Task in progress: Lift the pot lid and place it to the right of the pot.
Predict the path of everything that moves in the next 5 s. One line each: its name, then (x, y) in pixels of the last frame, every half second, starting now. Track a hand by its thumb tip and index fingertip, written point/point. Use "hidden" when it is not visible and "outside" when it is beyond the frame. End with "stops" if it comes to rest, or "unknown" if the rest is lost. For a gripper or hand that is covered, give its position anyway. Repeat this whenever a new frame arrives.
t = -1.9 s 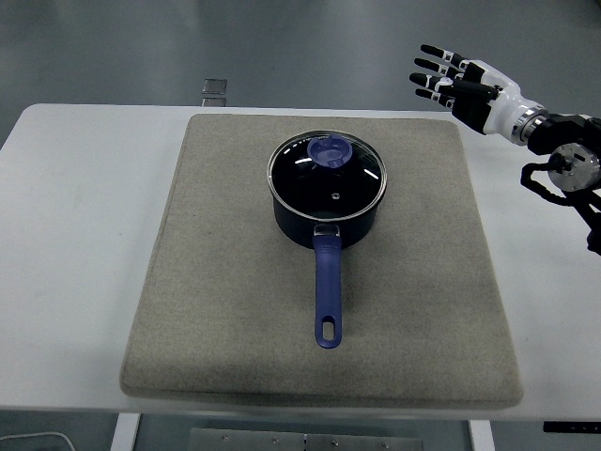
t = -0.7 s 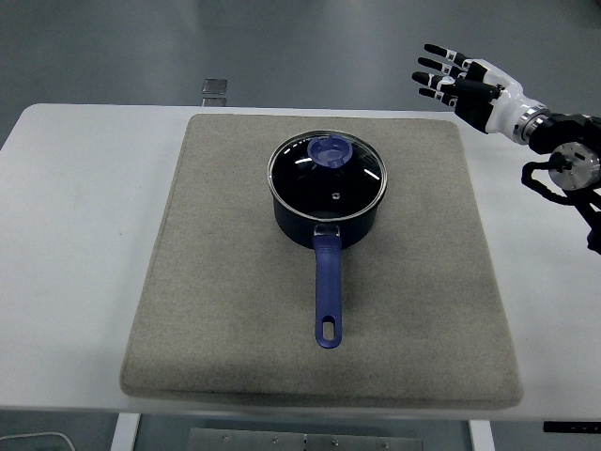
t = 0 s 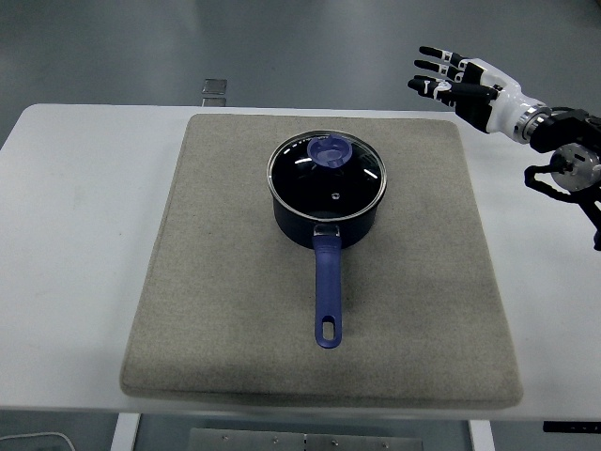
five-fingered robot hand: (408, 84)/(420, 49) (408, 83)/(414, 40) (391, 121)/(376, 64) (376, 144)/(336, 96) (357, 158)/(302, 117) (349, 165)/(293, 127) (352, 167)/(299, 135) (354, 164)/(304, 138) (352, 164)/(305, 142) stops

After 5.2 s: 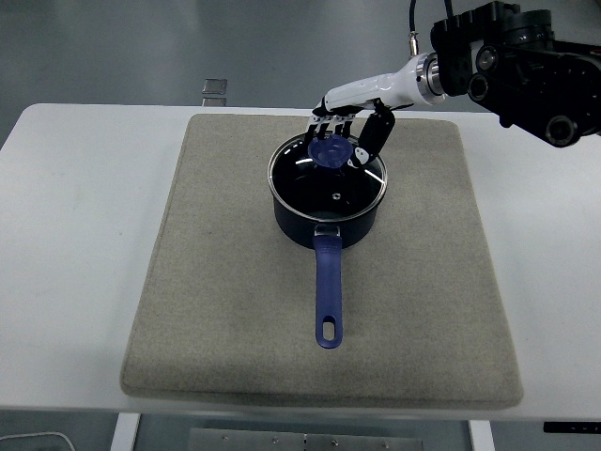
glass lid with blue knob: (327, 175) (329, 176) (328, 176) (328, 175) (334, 171) (366, 153) (417, 133) (442, 145) (449, 166) (434, 182) (429, 186)
five-fingered robot hand: (349, 165)/(304, 144) (350, 165)/(305, 144) (348, 166)/(305, 144) (348, 166)/(306, 143) (355, 161)/(313, 138) (385, 144)/(346, 119) (430, 128)/(398, 98) (452, 142)/(425, 110) (457, 166)/(436, 134) (441, 182)/(419, 151) (434, 186)/(413, 155)

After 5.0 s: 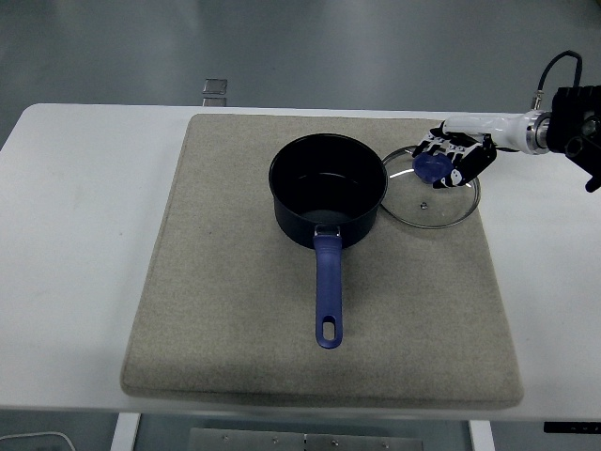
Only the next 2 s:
five-fingered robot hand: (434, 186)/(413, 155) (430, 178)/(408, 141) (423, 162)/(401, 115) (419, 100)/(425, 53) (412, 84)/(428, 49)

